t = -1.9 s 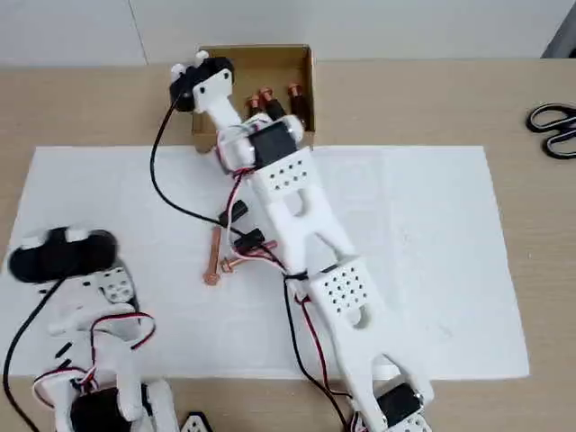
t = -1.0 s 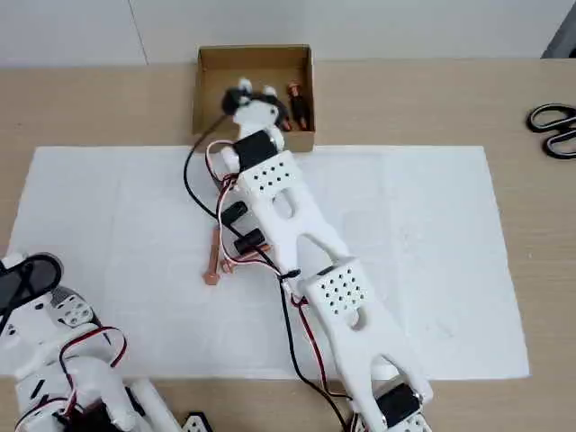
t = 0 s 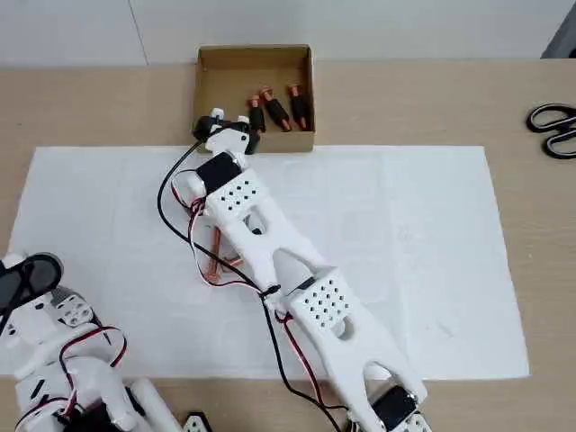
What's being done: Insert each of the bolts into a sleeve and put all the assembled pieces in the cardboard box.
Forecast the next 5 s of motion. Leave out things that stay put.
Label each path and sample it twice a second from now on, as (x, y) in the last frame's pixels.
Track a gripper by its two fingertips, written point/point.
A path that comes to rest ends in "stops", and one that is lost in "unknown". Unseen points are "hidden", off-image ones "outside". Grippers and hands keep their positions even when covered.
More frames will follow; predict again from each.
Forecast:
black sleeve: hidden (232, 214) (233, 212) (234, 213) (234, 212) hidden hidden (352, 36) (408, 26) hidden hidden
left gripper: (45, 279)/(51, 277) (45, 279)/(51, 277) (45, 279)/(51, 277) (45, 279)/(51, 277) (49, 274)/(56, 272) (67, 249)/(74, 248) (101, 229)/(110, 228) (160, 232)/(169, 232) (196, 247)/(204, 249) (197, 247)/(205, 248) (190, 247)/(198, 248)
right gripper: (212, 221)/(243, 207) (222, 217)/(245, 206) (224, 212)/(245, 204) (226, 210)/(244, 205) (227, 199)/(245, 194) (235, 151)/(253, 145) (264, 94)/(285, 86) (335, 43)/(366, 37) (375, 51)/(405, 48) (319, 136)/(341, 129) (298, 196)/(320, 189)

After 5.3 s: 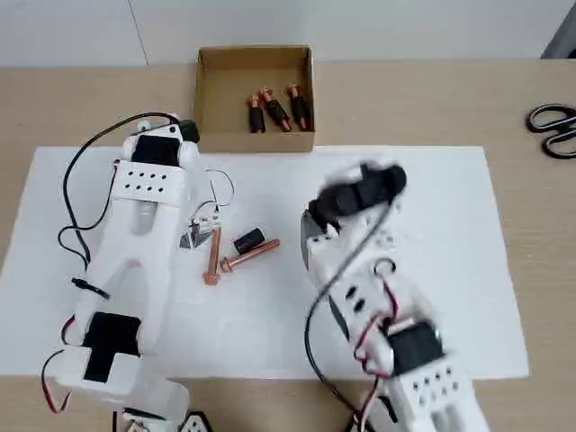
black sleeve: (320, 212) (320, 218) (320, 227) (320, 227) (320, 227) (320, 227) (323, 226) (328, 225) stops
copper bolt: (213, 257) (213, 257) (213, 257) (213, 257) (204, 256) (195, 238) (186, 217) (175, 214) (179, 220) (183, 227) (183, 227)
left gripper: (183, 247)/(191, 248) (184, 247)/(192, 248) (194, 249)/(227, 246) (201, 253)/(231, 251) (195, 254)/(214, 254) (189, 232)/(200, 233) (181, 209)/(188, 214) (168, 203)/(175, 214) (167, 194)/(186, 202) (165, 185)/(197, 190) (167, 227)/(184, 212)
right gripper: (307, 214)/(330, 206) (309, 216)/(330, 206) (308, 227)/(330, 217) (308, 227)/(330, 217) (308, 227)/(330, 217) (308, 227)/(330, 217) (311, 226)/(334, 216) (316, 225)/(339, 215) stops

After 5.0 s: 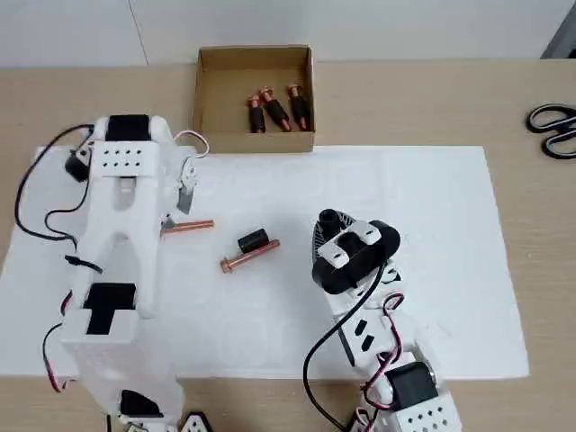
black sleeve: (330, 224) (330, 224) (330, 224) (330, 224) (330, 224) (330, 224) (324, 224) (310, 221) (310, 219) stops
copper bolt: (183, 227) (183, 227) (183, 227) (183, 227) (183, 227) (183, 225) (190, 208) (231, 168) (266, 151) (300, 134) (299, 129)
left gripper: (167, 227)/(184, 212) (172, 248)/(182, 236) (171, 240)/(182, 227) (168, 230)/(180, 213) (168, 234)/(178, 218) (168, 234)/(176, 219) (176, 210)/(183, 201) (218, 164)/(228, 157) (256, 152)/(268, 147) (294, 140)/(309, 138) (291, 130)/(310, 131)
right gripper: (319, 223)/(341, 214) (319, 223)/(341, 214) (319, 223)/(341, 214) (319, 223)/(341, 214) (319, 223)/(341, 214) (318, 224)/(341, 214) (312, 224)/(335, 214) (298, 221)/(320, 209) (298, 220)/(320, 207) stops

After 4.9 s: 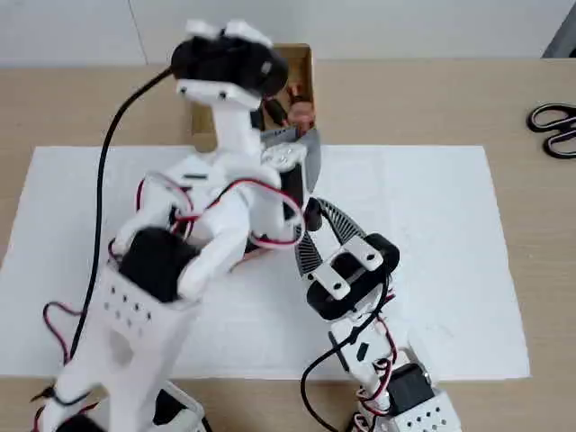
black sleeve: (311, 214) (311, 214) (311, 214) (314, 214) (314, 215) (311, 219) (346, 205) (381, 192) hidden (302, 61) hidden
copper bolt: (301, 126) (289, 140) (291, 152) (302, 177) (314, 212) (310, 217) (345, 201) (381, 185) hidden (301, 58) hidden
left gripper: (294, 128)/(312, 129) (280, 140)/(301, 140) (283, 152)/(302, 152) (294, 177)/(313, 176) (300, 210)/(332, 216) (234, 123)/(311, 147) (197, 160)/(242, 172) (160, 196)/(174, 198) (118, 207)/(124, 207) (105, 209)/(111, 209) (103, 210)/(109, 209)
right gripper: (299, 218)/(321, 203) (299, 218)/(321, 203) (299, 218)/(321, 203) (301, 217)/(323, 202) (302, 217)/(327, 201) (298, 218)/(320, 203) (333, 201)/(356, 191) (367, 185)/(392, 178) (349, 111)/(371, 104) (300, 73)/(321, 66) (250, 85)/(269, 76)

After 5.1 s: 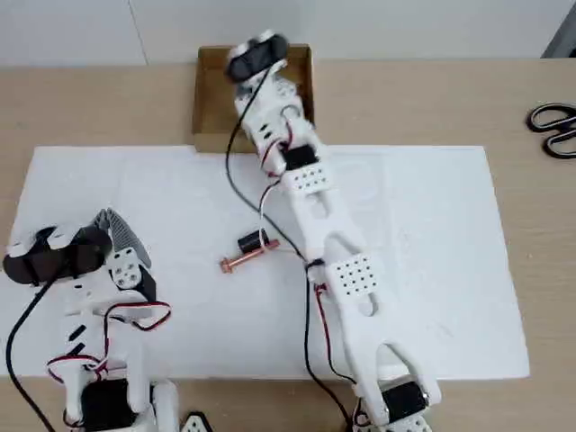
black sleeve: hidden hidden (241, 117) (236, 121) (230, 124) stops
copper bolt: hidden hidden (239, 115) (234, 118) (229, 121) stops
right gripper: (240, 89)/(258, 80) (235, 102)/(252, 93) (236, 104)/(268, 86) (239, 100)/(270, 85) (241, 96)/(272, 83) (250, 128)/(279, 112) (221, 214)/(243, 191) (243, 213)/(257, 192) (250, 252)/(255, 219) (252, 269)/(254, 232) (254, 261)/(254, 228)

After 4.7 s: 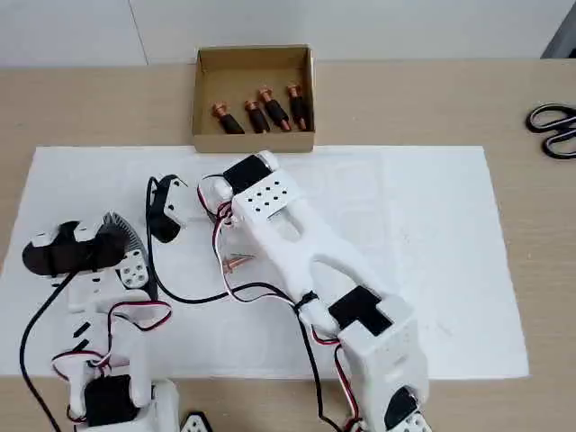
left gripper: (107, 213)/(113, 212) (107, 213)/(113, 212) (107, 213)/(113, 212) (107, 213)/(113, 212) (111, 220)/(117, 219) (120, 228)/(127, 227) (142, 230)/(150, 229) (166, 230)/(175, 230) (174, 233)/(185, 234) (190, 237)/(202, 243) (220, 245)/(230, 262)
right gripper: (251, 271)/(254, 233) (256, 256)/(254, 227) (256, 253)/(252, 230) (252, 255)/(250, 232) (247, 236)/(250, 216) (251, 227)/(260, 209) (300, 222)/(316, 206) (364, 204)/(387, 194) (392, 225)/(415, 220) (409, 238)/(431, 236) (408, 239)/(430, 237)

